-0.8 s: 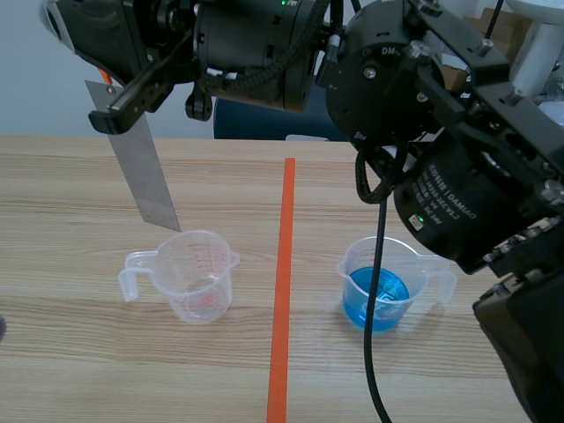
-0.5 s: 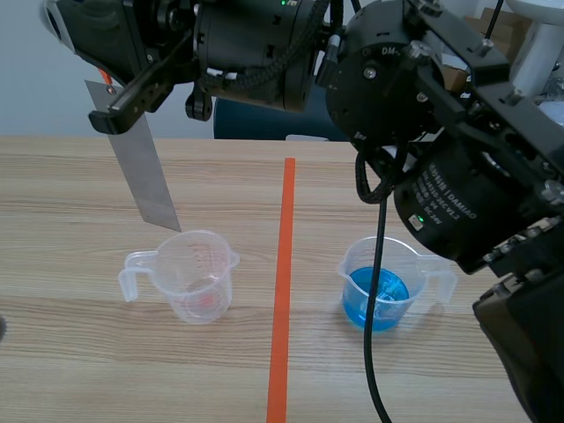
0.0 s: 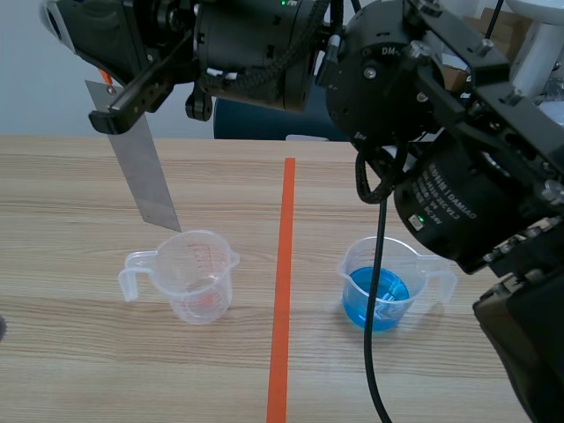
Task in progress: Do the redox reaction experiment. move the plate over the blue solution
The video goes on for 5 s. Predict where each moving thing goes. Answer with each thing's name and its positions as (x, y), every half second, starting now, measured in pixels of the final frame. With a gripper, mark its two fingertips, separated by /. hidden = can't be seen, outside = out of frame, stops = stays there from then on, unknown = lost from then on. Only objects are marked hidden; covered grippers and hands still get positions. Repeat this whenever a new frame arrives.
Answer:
metal plate with orange strap: (137, 155) (145, 160) (196, 147) (250, 147) (309, 144) (374, 133) (414, 123) (422, 123) stops
robot's left gripper: outside outside outside outside outside/(3, 308) outside/(78, 266) (76, 188)/(138, 223) (164, 210)/(171, 215) (226, 192)/(226, 192) (267, 185)/(267, 185) (293, 192)/(293, 192)
robot's right gripper: (63, 9)/(65, 8) (75, 17)/(77, 16) (135, 6)/(137, 5) outside outside outside outside outside outside stops

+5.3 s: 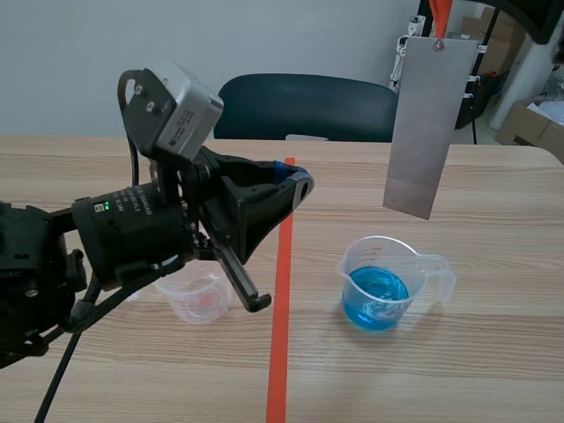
robot's left gripper: (302, 177)/(302, 177) (309, 177)/(309, 177) (312, 200)/(312, 200) (326, 191)/(326, 191) (323, 202)/(323, 202) stops

